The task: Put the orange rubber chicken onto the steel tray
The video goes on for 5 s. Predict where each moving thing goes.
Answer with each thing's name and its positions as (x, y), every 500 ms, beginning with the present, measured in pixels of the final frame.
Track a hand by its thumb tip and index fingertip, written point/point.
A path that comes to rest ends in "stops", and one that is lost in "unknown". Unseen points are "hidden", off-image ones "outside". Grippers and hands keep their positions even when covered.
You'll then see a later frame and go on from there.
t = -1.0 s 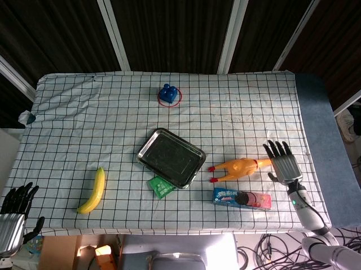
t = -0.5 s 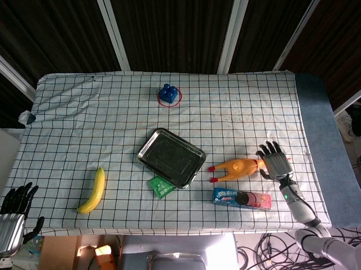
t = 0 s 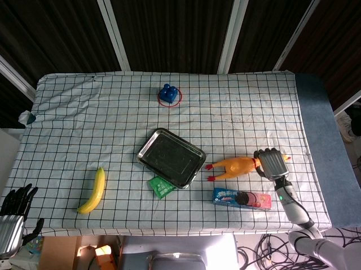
orange rubber chicken: (244, 165) (241, 165) (232, 168) (181, 173) (150, 178) (138, 182) (136, 184) (137, 183) (139, 183) stops
left robot hand: (42, 219)/(37, 188) (42, 220)/(37, 189) (58, 219)/(55, 188) (83, 212)/(78, 177) (103, 211)/(102, 172) (121, 204)/(118, 164) (127, 197)/(127, 174) (127, 197)/(126, 176) (133, 206)/(131, 165) (132, 199)/(135, 170) (131, 194)/(132, 173)
right robot hand: (256, 167)/(255, 157) (254, 172)/(253, 161) (246, 174)/(244, 164) (197, 177)/(193, 166) (166, 182)/(161, 170) (154, 185)/(149, 174) (152, 184)/(148, 174) (153, 184)/(149, 173) stops

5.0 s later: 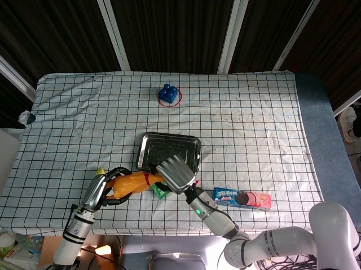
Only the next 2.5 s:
orange rubber chicken: (140, 182) (146, 178) (165, 160) (168, 155) (171, 152) (171, 151)
left robot hand: (131, 194)/(132, 173) (131, 199)/(129, 160) (99, 187)/(90, 148) (89, 185)/(78, 148) (88, 186)/(77, 148) (84, 189)/(73, 152)
right robot hand: (155, 183)/(152, 172) (162, 180)/(158, 169) (184, 166)/(177, 153) (183, 162)/(177, 150) (186, 159)/(179, 136) (189, 158)/(182, 130)

